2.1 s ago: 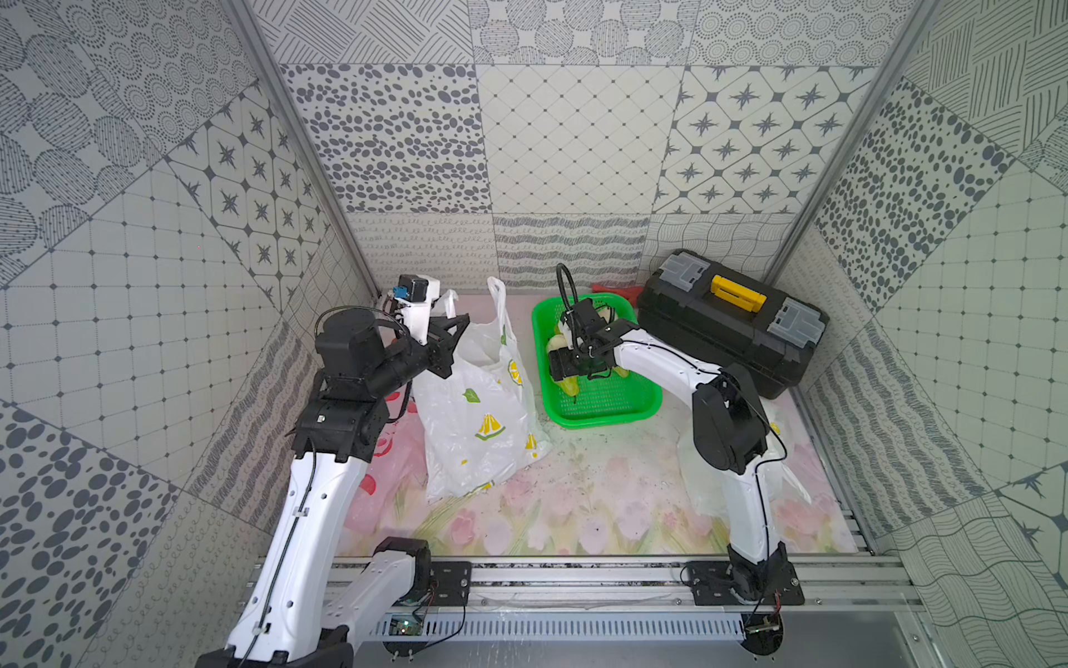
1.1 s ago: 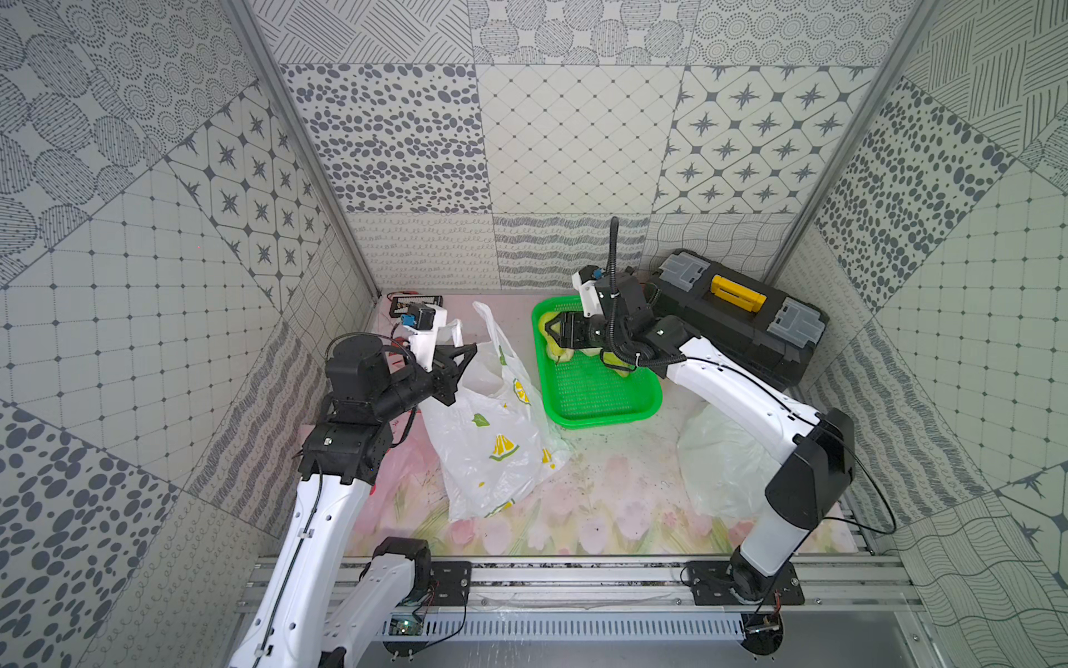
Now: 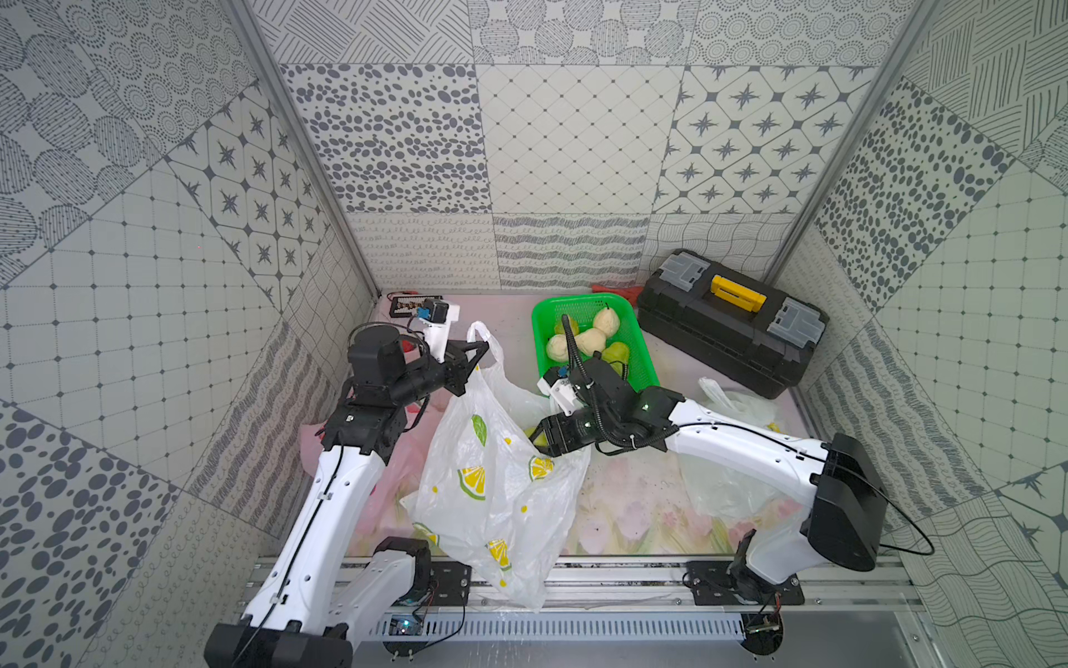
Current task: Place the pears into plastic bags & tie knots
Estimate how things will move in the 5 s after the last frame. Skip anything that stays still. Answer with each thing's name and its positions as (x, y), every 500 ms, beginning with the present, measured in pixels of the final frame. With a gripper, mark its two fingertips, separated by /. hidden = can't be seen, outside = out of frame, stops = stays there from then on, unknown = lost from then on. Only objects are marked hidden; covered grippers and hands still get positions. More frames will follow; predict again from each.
white plastic bag with lemon print: (496, 473) (482, 444) stops
robot's left gripper: (487, 345)/(487, 345) (527, 332)/(528, 332) (517, 332)/(517, 332) (512, 332)/(512, 332) (513, 335)/(513, 335) (516, 337)/(516, 337) (517, 332)/(518, 333) (517, 333)/(517, 334) (512, 337)/(512, 337) (519, 343)/(520, 343) (520, 343)/(520, 344)
robot's right gripper: (527, 446)/(546, 440) (511, 425)/(540, 423) (582, 334)/(606, 341) (601, 351)/(631, 350) (600, 350)/(618, 348) (593, 334)/(613, 337) (503, 399)/(520, 400) (515, 384)/(541, 385) (581, 333)/(608, 343) (572, 335)/(595, 346) (588, 340)/(607, 347)

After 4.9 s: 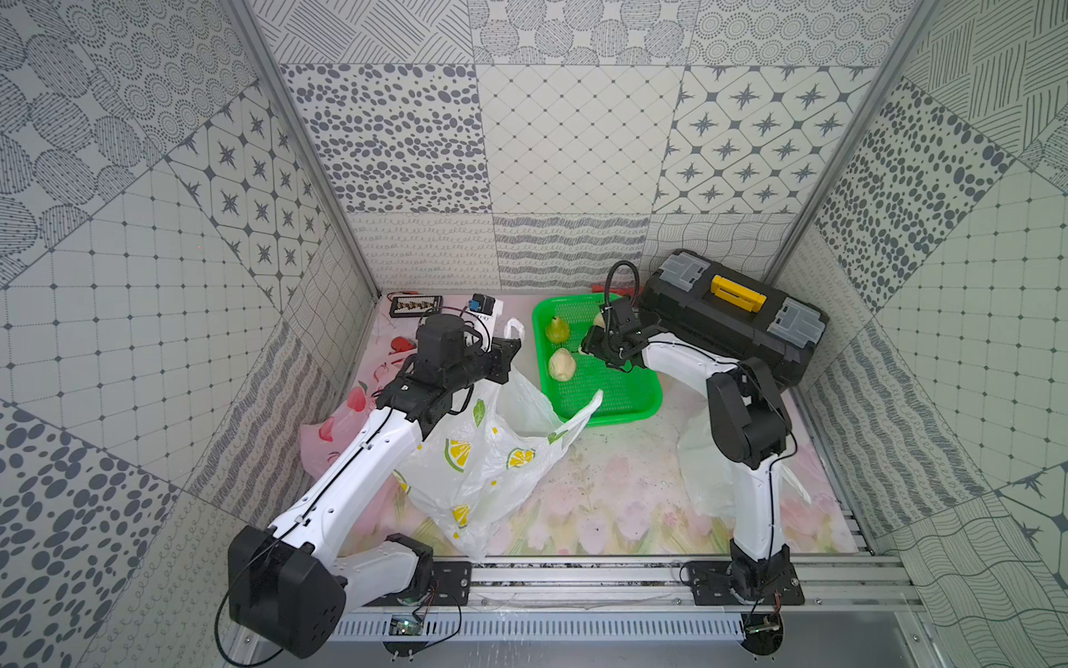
white plastic bag with lemon print: (487, 451) (484, 452) (483, 453) (487, 453) (489, 453) (495, 451) (526, 442) (556, 433) stops
cream pear: (591, 346) (554, 381) (524, 415) hidden hidden hidden hidden hidden hidden hidden hidden
robot's left gripper: (520, 344)/(520, 344) (521, 338)/(521, 338) (528, 342)/(528, 342) (528, 344)/(528, 344) (528, 344)/(528, 344) (523, 341)/(524, 341) (521, 338)/(521, 338) (537, 349)/(537, 349) (551, 355)/(551, 355) (560, 364)/(560, 364) (562, 363)/(562, 364)
robot's right gripper: (583, 342)/(602, 350) (542, 386)/(562, 379) (511, 433)/(536, 415) (547, 387)/(578, 381) (582, 404)/(605, 408) (587, 397)/(588, 397) (582, 363)/(583, 363) (605, 329)/(606, 329) (611, 322)/(639, 315) (549, 336)/(571, 331) (541, 333)/(548, 333)

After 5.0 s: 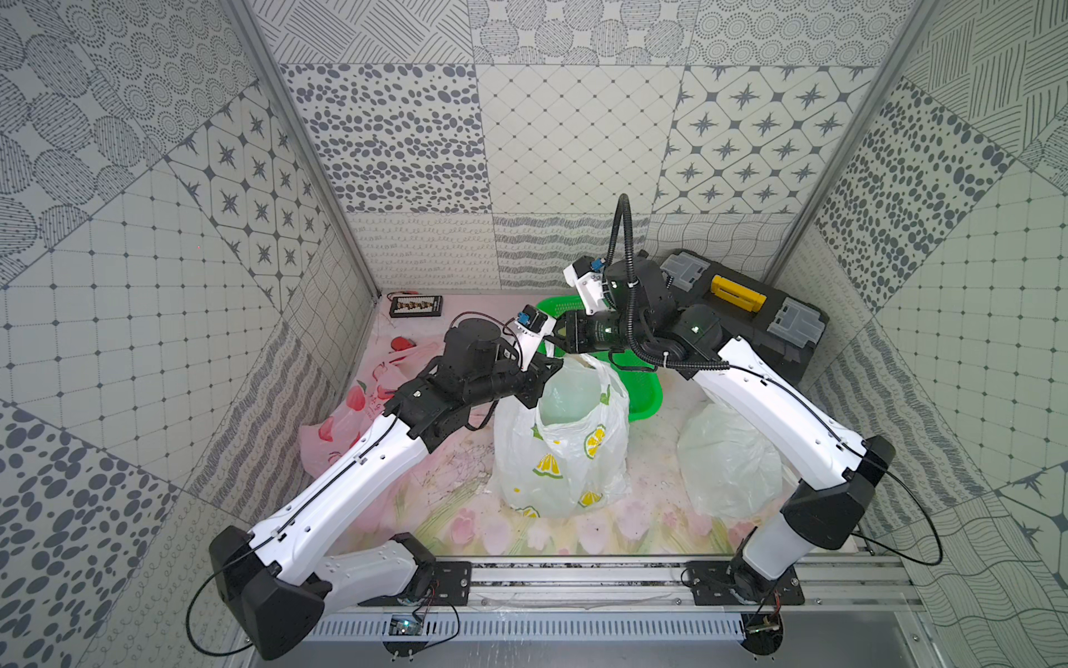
robot's left gripper: (562, 363)/(562, 364) (528, 361)/(544, 372) (495, 362)/(535, 387) (496, 346)/(537, 369) (507, 338)/(541, 365) (536, 349)/(541, 354) (535, 349)/(536, 349) (527, 341)/(527, 341) (531, 349)/(532, 349) (526, 356)/(527, 356) (524, 357)/(525, 357)
robot's right gripper: (541, 333)/(548, 333) (538, 326)/(539, 326) (535, 321)/(535, 321) (529, 328)/(529, 328) (523, 345)/(524, 345) (527, 341)/(528, 341) (625, 291)/(637, 293) (632, 379)/(650, 378) (604, 360)/(623, 358) (606, 360)/(638, 348) (593, 373)/(627, 358)

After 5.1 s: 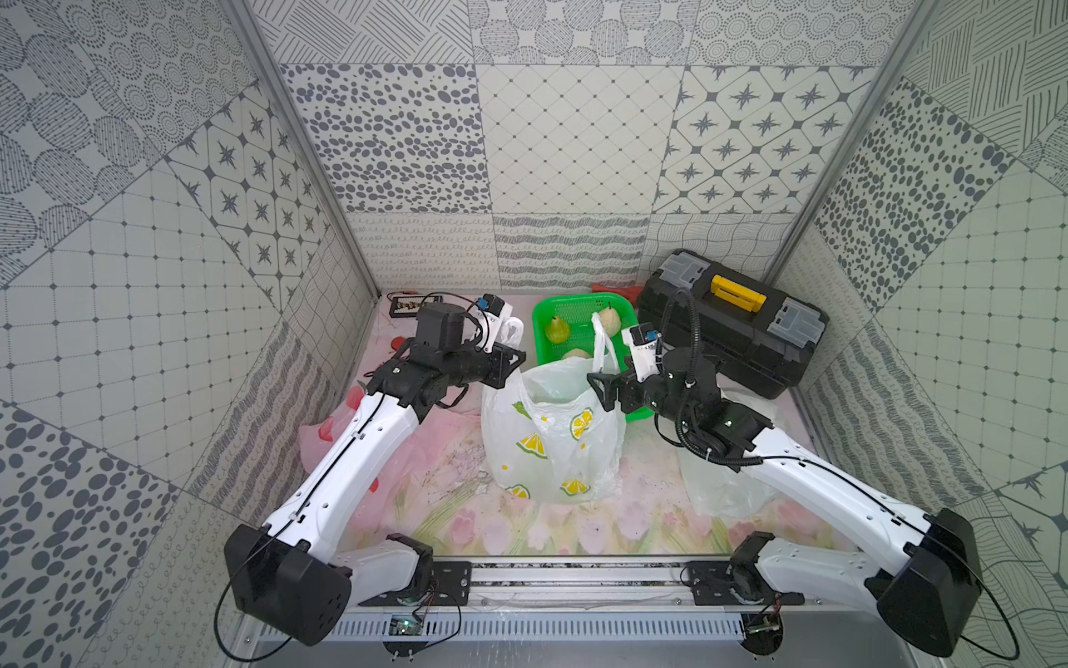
white plastic bag with lemon print: (552, 424) (553, 428) (556, 438) (555, 445) (554, 446) (556, 444) stops
robot's left gripper: (524, 357)/(525, 357) (523, 361)/(523, 361) (555, 384)/(557, 384) (557, 405)/(564, 410) (549, 400)/(563, 414) (550, 386)/(560, 397) (558, 390)/(560, 392) stops
robot's right gripper: (589, 375)/(623, 360) (603, 358)/(607, 357) (588, 388)/(588, 387) (566, 397)/(566, 396) (560, 395)/(560, 394) (561, 402)/(562, 402) (562, 399)/(575, 382) (542, 367)/(556, 363) (539, 352)/(545, 353) (559, 353)/(560, 353) (571, 353)/(571, 353)

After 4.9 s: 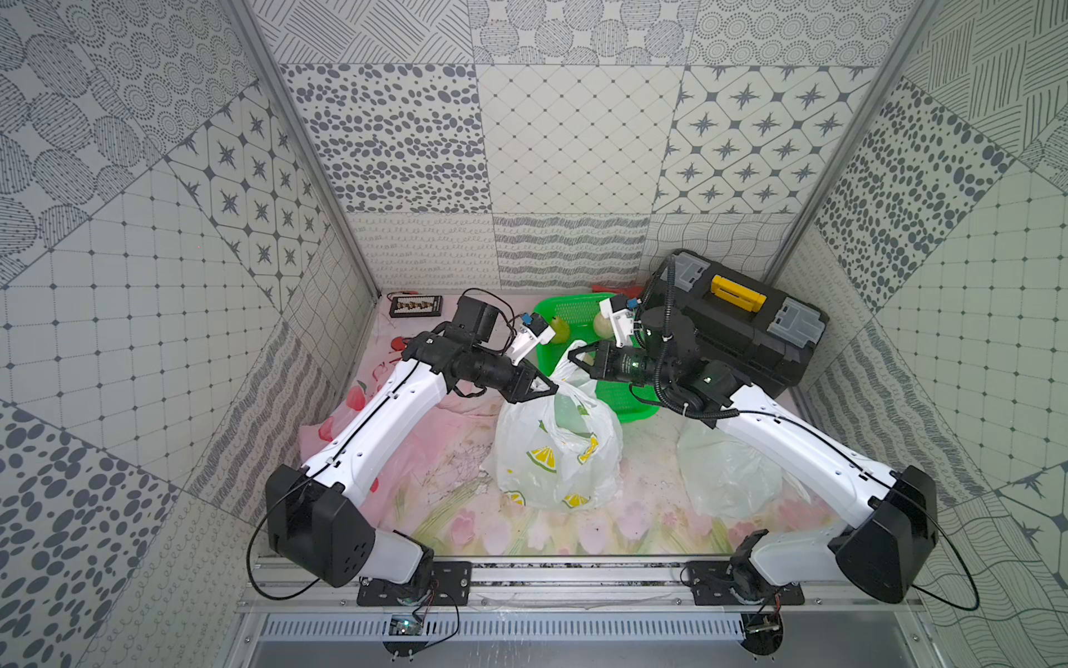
robot's right gripper: (570, 353)/(571, 354) (573, 354)/(574, 354) (555, 410)/(556, 407) (559, 424)/(562, 417) (601, 344)/(614, 342) (580, 346)/(589, 350) (580, 348)/(580, 349) (558, 402)/(558, 401) (554, 401)/(555, 400) (549, 407)/(549, 407) (548, 423)/(554, 409)

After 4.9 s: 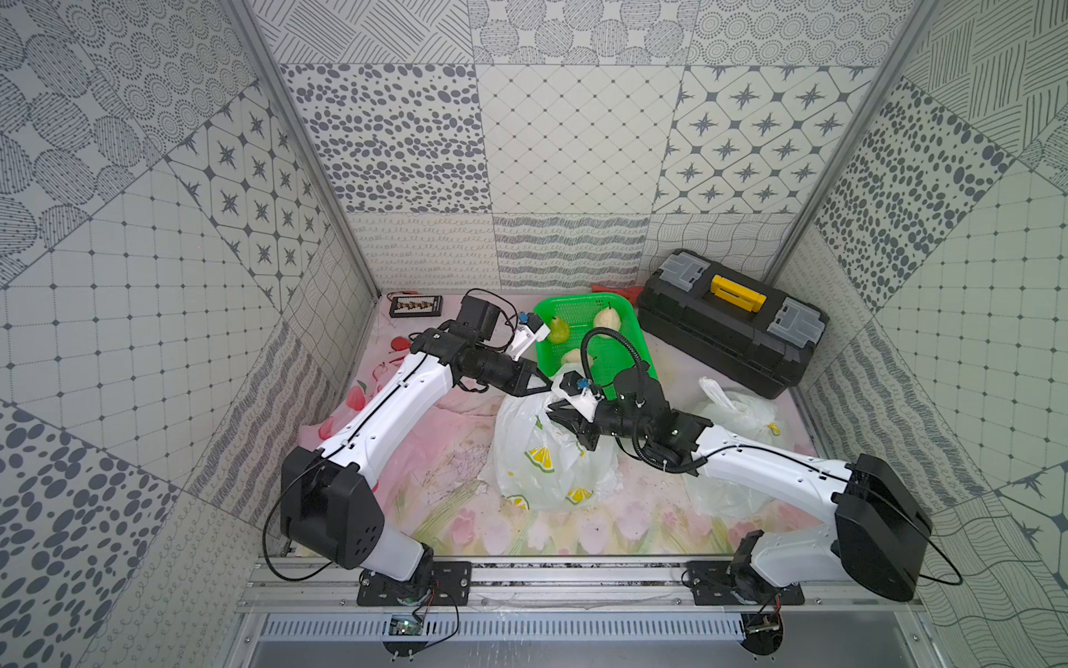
robot's left gripper: (552, 388)/(552, 388) (549, 391)/(549, 391) (553, 392)/(554, 392) (549, 386)/(554, 390) (557, 398)/(568, 412) (529, 366)/(544, 379) (544, 387)/(558, 395) (528, 363)/(540, 368) stops
robot's right gripper: (546, 417)/(549, 410) (574, 393)/(585, 367) (552, 408)/(559, 386) (549, 390)/(549, 389) (549, 360)/(550, 359) (550, 359)/(554, 355) (548, 364)/(551, 360) (543, 370)/(545, 368) (542, 368)/(543, 366) (568, 375)/(580, 369) (548, 405)/(559, 403)

